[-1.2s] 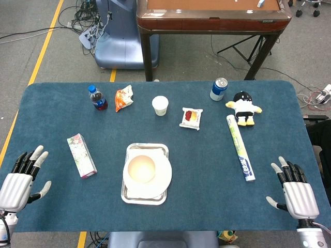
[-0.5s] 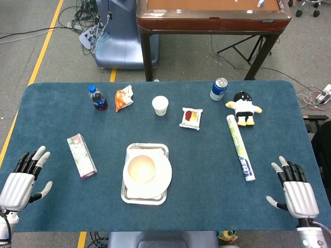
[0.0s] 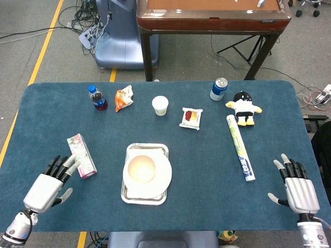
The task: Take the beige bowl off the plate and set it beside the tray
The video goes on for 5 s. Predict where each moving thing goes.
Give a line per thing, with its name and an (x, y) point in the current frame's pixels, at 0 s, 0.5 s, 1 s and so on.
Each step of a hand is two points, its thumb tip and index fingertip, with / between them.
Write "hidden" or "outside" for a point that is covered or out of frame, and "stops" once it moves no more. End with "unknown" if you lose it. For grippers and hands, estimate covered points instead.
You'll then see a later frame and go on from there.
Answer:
beige bowl: (141, 169) (141, 169) (141, 169) (141, 169) (141, 169) (141, 171) (140, 173) (137, 174) (128, 170) (124, 165) (120, 154)
left robot hand: (71, 189)/(79, 162) (100, 193)/(114, 174) (114, 186)/(127, 170) (122, 186)/(133, 172) (129, 193)/(139, 180) (134, 189)/(140, 180) (134, 188)/(137, 180) (133, 188)/(135, 181) (133, 186)/(132, 180) (130, 181)/(130, 175) (126, 170)/(127, 163)
right robot hand: (268, 194)/(275, 161) (270, 192)/(277, 159) (272, 189)/(279, 157) (273, 188)/(280, 157) (273, 189)/(279, 157) (274, 188)/(281, 156) stops

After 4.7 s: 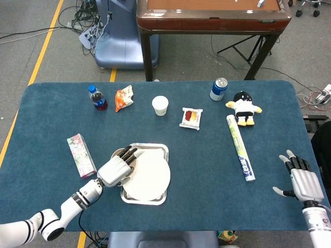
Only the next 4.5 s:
beige bowl: (124, 162) (117, 148) (110, 145) (110, 147) (111, 148) stops
left robot hand: (130, 178)/(131, 172) (123, 164)/(125, 158) (116, 159)/(117, 152) (116, 161)/(118, 153) (115, 161)/(119, 151) (109, 160)/(117, 147) (91, 169)/(100, 148) (63, 185)/(66, 157) (59, 191)/(59, 162) (57, 187)/(56, 158)
right robot hand: (273, 188)/(280, 156) (274, 186)/(281, 156) (273, 187)/(279, 156) (272, 187)/(278, 156) (271, 187)/(277, 157) (270, 188)/(275, 157) (269, 189)/(274, 157) (267, 193)/(272, 160) (269, 196)/(275, 162) (274, 197)/(281, 162)

